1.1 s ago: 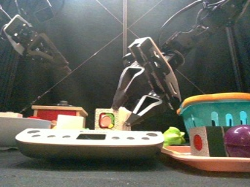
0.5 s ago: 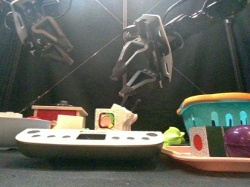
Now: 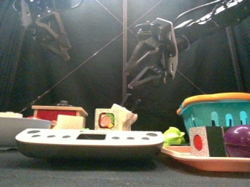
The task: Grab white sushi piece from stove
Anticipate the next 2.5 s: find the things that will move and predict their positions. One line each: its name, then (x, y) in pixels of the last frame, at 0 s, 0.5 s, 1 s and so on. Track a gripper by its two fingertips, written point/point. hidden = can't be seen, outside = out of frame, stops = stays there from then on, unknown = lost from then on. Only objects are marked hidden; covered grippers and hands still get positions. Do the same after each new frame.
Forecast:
left gripper: (69, 48)/(68, 59) (67, 72)/(66, 78) (65, 96)/(65, 96) (64, 114)/(64, 111) (64, 124)/(65, 121) (69, 129)/(68, 126)
right gripper: (127, 74)/(130, 87) (139, 65)/(139, 78) (151, 56)/(148, 69) (161, 52)/(156, 65) (166, 56)/(161, 69) (166, 57)/(162, 70)

